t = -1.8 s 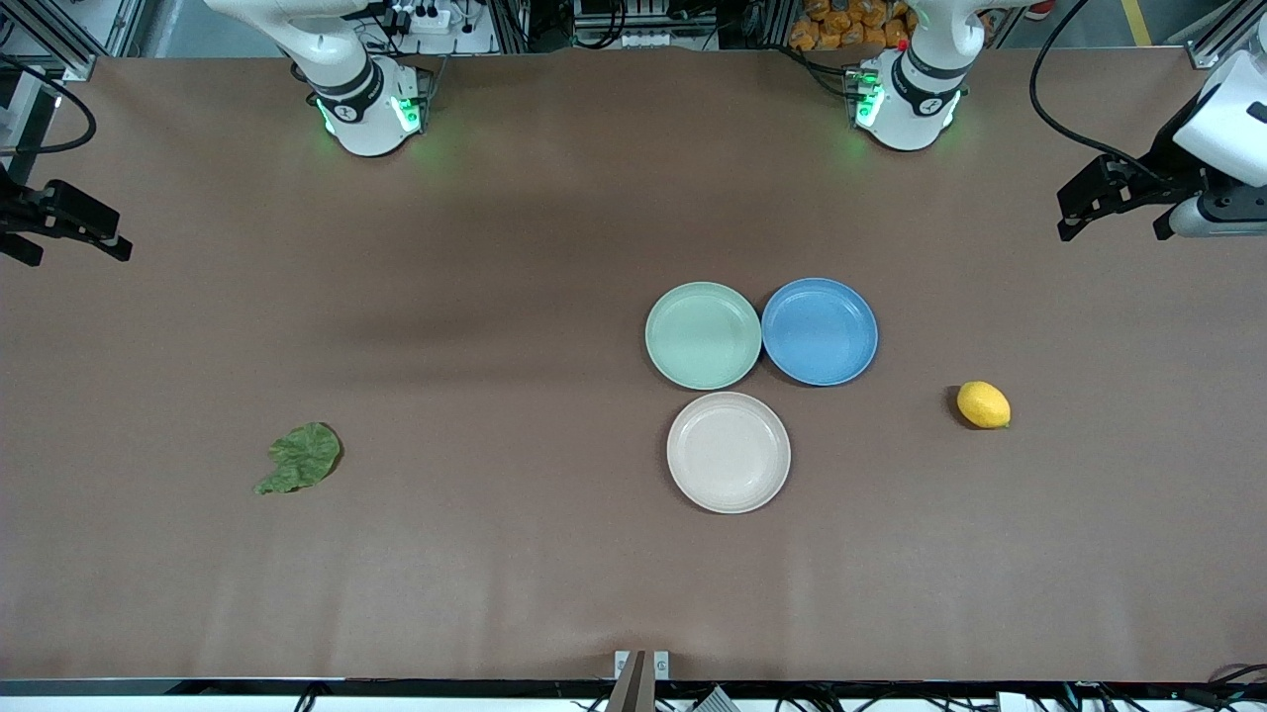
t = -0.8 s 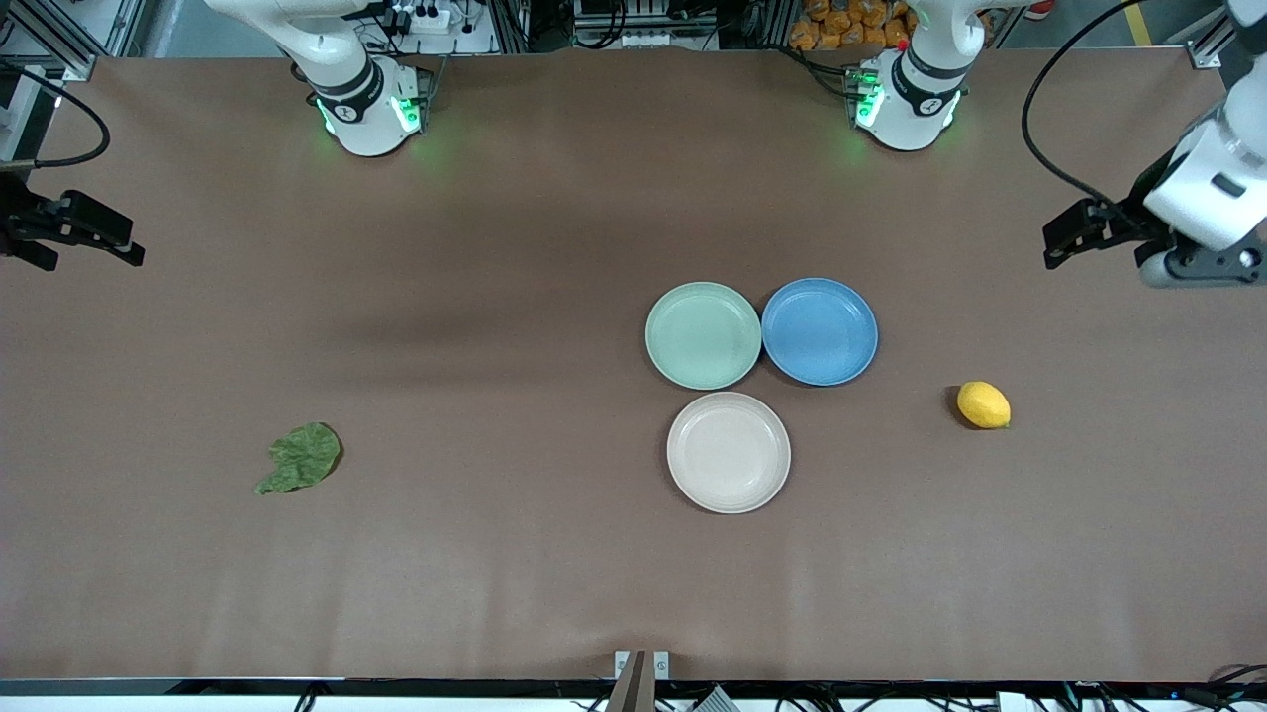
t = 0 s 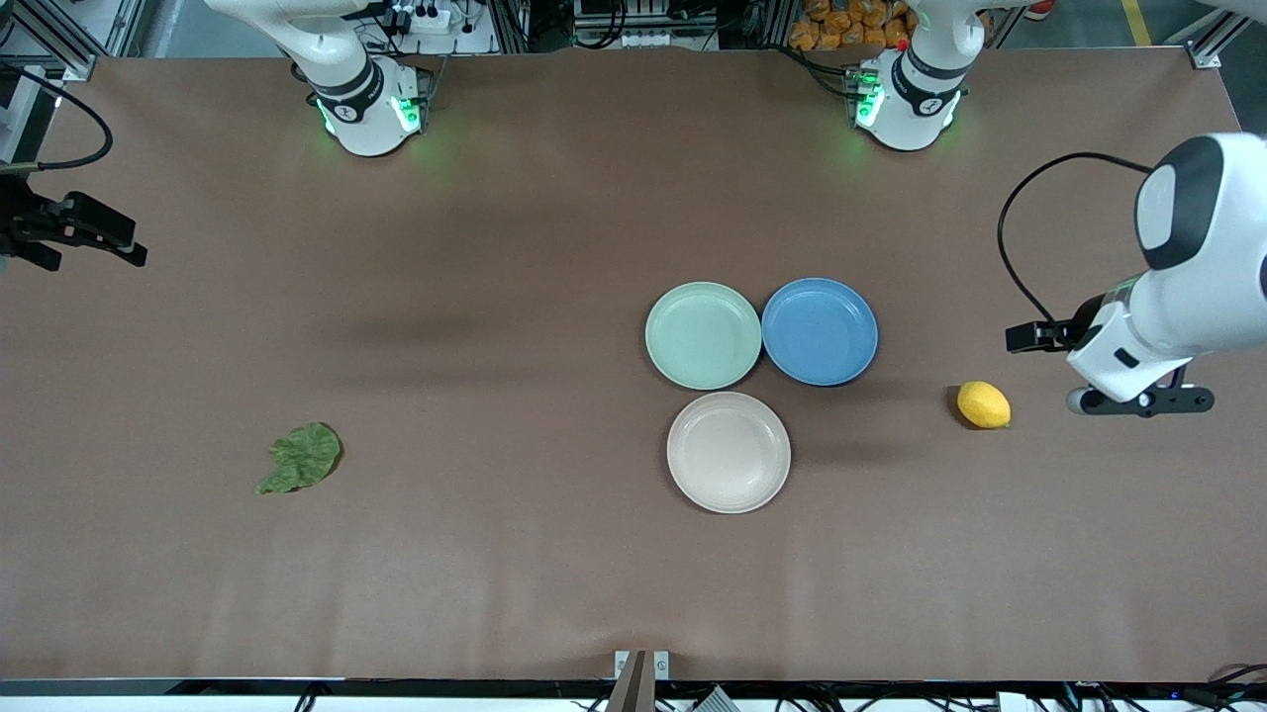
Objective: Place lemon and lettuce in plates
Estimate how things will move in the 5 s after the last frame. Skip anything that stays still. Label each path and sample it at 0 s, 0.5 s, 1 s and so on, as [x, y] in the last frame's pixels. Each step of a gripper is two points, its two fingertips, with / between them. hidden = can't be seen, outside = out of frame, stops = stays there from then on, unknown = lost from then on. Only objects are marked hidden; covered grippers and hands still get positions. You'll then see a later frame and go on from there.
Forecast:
yellow lemon: [984, 405] [984, 405] [984, 405] [984, 405] [984, 405] [984, 405] [984, 404] [990, 402] [992, 398] [990, 398] [957, 419]
green lettuce leaf: [301, 457] [301, 457] [301, 457] [301, 457] [301, 457] [301, 457] [301, 457] [301, 457] [304, 460] [310, 462] [340, 453]
robot's left gripper: [1016, 346]/[1086, 343] [1009, 385]/[1070, 373] [980, 410]/[1029, 384] [969, 414]/[1013, 388] [954, 422]/[993, 393] [958, 422]/[996, 392] [957, 418]/[995, 389] [963, 415]/[1001, 385] [981, 414]/[1020, 384] [975, 418]/[1013, 390] [977, 418]/[1004, 399]
robot's right gripper: [63, 263]/[141, 259] [63, 263]/[142, 259] [62, 265]/[141, 262] [74, 276]/[151, 273] [136, 342]/[202, 343] [189, 413]/[247, 415] [225, 459]/[278, 462] [248, 479]/[293, 483] [265, 480]/[292, 483] [285, 489]/[287, 489] [266, 490]/[267, 490]

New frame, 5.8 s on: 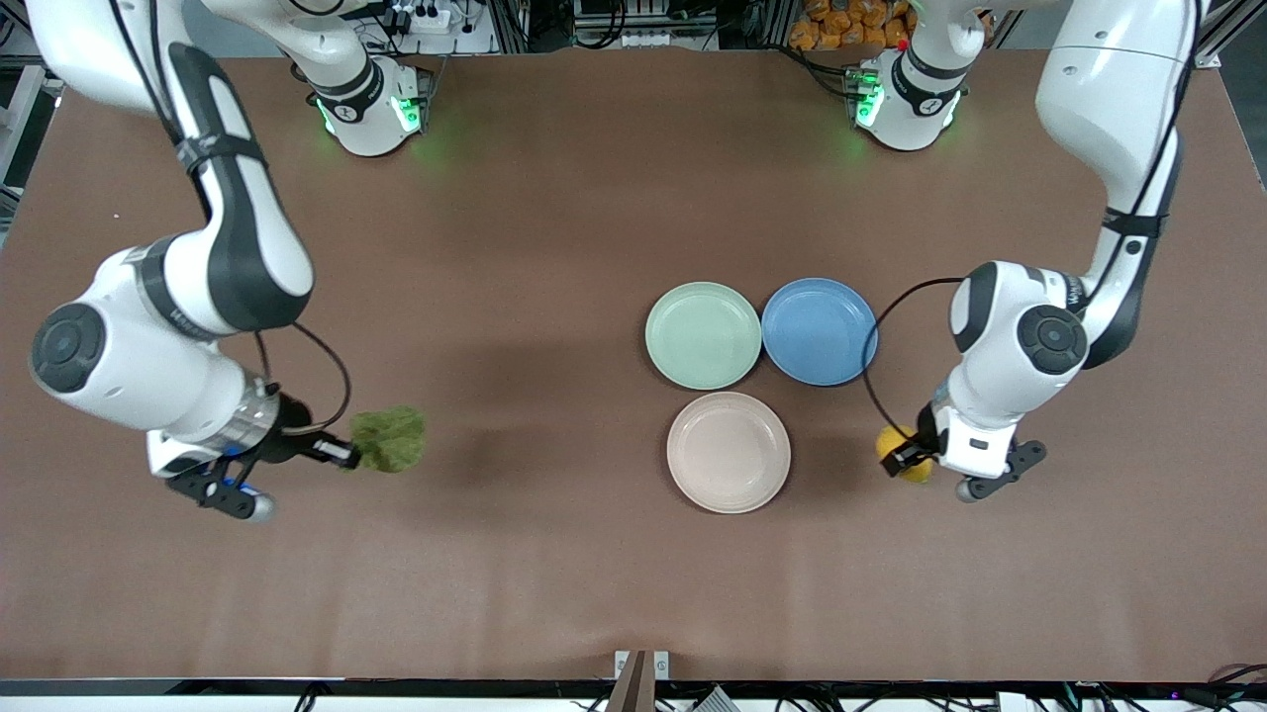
yellow lemon: [905, 453] [793, 453] [735, 460] [711, 480] [722, 476] stops
green lettuce leaf: [386, 439] [508, 394] [604, 364] [648, 349] [678, 334] [701, 317] stops
robot's left gripper: [895, 471]/[924, 452] [771, 469]/[800, 451] [717, 475]/[746, 457] [725, 485]/[767, 461] [781, 483]/[829, 460] [865, 462]/[920, 441] [904, 411]/[954, 386] [898, 380]/[947, 355] [918, 365]/[975, 348] [998, 325]/[1065, 313] [1020, 261]/[1100, 257]
robot's right gripper: [349, 461]/[350, 461] [480, 410]/[481, 411] [578, 380]/[579, 381] [621, 368]/[623, 368] [664, 356]/[665, 357] [686, 322]/[687, 322] [671, 323]/[690, 333] [608, 342]/[657, 373] [424, 393]/[481, 426] [208, 370]/[272, 401] [49, 316]/[131, 331]

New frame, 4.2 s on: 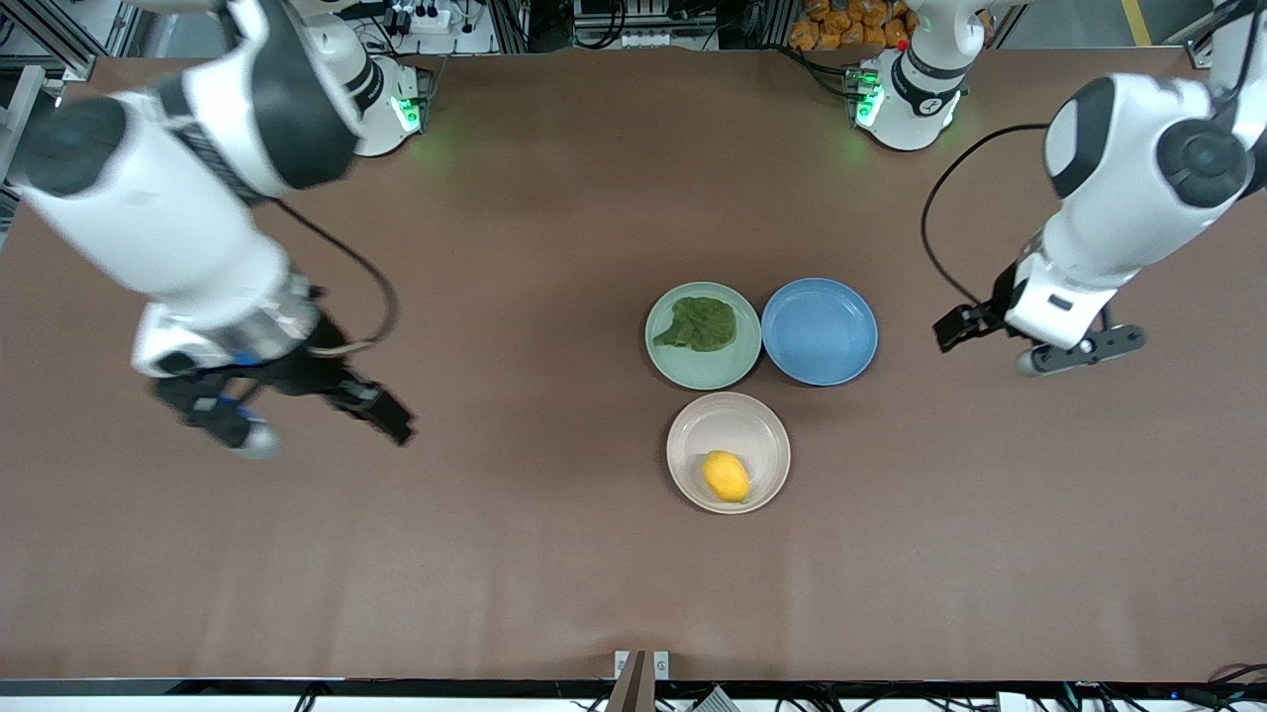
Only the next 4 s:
robot's left gripper: [943, 347]/[1004, 332] [1017, 302]/[1090, 295] [1022, 247]/[1104, 246] [1040, 235]/[1129, 237] [1040, 234]/[1128, 237] stops
robot's right gripper: [349, 404]/[406, 437] [145, 346]/[215, 371] [19, 314]/[105, 322] [60, 323]/[140, 327] [90, 322]/[165, 326] [67, 313]/[145, 315] [62, 296]/[142, 298] [53, 290]/[133, 292] [39, 263]/[122, 265]

